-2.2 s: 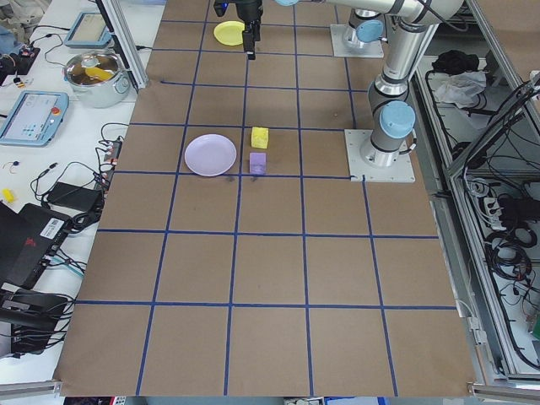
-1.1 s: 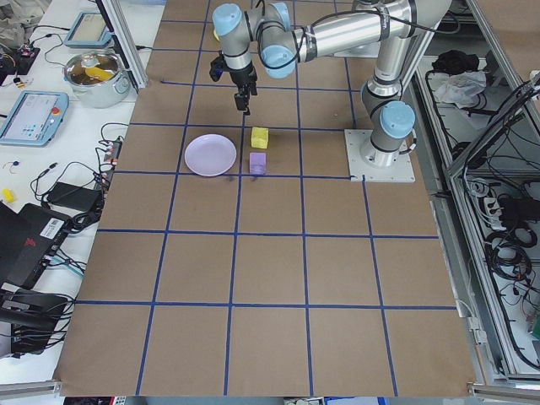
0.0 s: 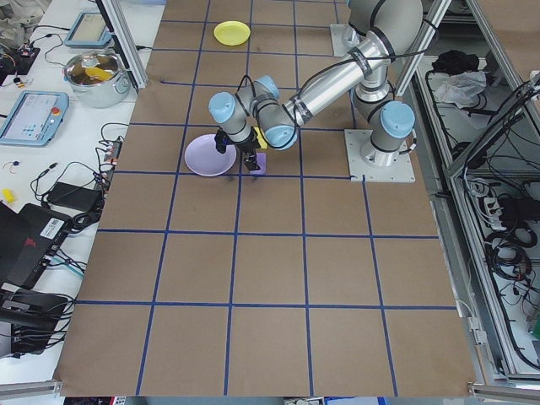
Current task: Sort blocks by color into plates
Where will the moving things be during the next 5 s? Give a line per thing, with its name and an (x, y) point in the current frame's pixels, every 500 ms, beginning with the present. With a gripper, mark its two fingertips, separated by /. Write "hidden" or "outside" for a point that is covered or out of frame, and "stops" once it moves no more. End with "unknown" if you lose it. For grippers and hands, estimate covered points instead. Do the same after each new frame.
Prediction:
purple block: (257, 164) (257, 164) (256, 161) (252, 156) (231, 153) (211, 149) (201, 151) (195, 153) stops
left gripper: (252, 170)/(256, 159) (253, 173)/(256, 161) (251, 170)/(254, 159) (247, 162)/(250, 153) (226, 157)/(229, 149) (205, 153)/(209, 145) (203, 153)/(207, 143) (208, 152)/(213, 142) (236, 140)/(240, 130) (245, 138)/(248, 128) (250, 139)/(253, 129)

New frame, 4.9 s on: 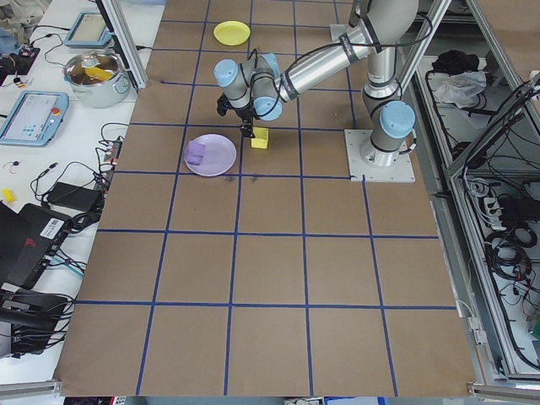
yellow block: (260, 138) (260, 138) (260, 138) (262, 125) (265, 108) (268, 92) (269, 86) (270, 79) (271, 73) stops
left gripper: (250, 138)/(253, 128) (251, 140)/(254, 131) (253, 142)/(255, 134) (256, 130)/(258, 122) (259, 114)/(262, 106) (263, 98)/(265, 91) (265, 91)/(268, 83) (268, 83)/(271, 75) (270, 76)/(272, 67) (256, 75)/(258, 66) (243, 75)/(245, 66)

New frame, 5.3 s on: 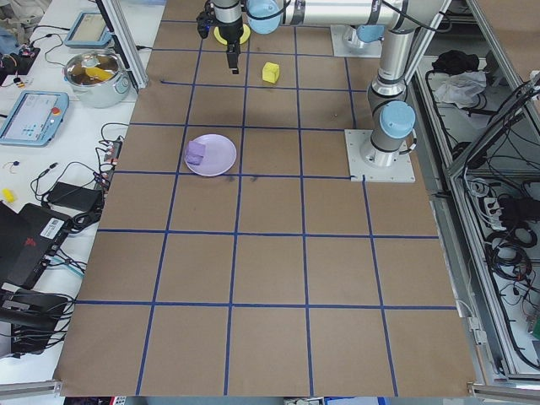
left gripper: (235, 74)/(236, 65) (238, 57)/(240, 49) (237, 55)/(239, 47) (237, 52)/(238, 44) (236, 50)/(238, 42) (236, 53)/(238, 45) (235, 55)/(237, 47) stops
right gripper: outside (246, 37)/(251, 30) (250, 50)/(257, 40) (254, 62)/(262, 50) (258, 73)/(267, 60) (261, 75)/(268, 64) (264, 77)/(269, 68) (255, 63)/(259, 55) (243, 47)/(248, 40) (232, 33)/(237, 26) (230, 31)/(236, 24)

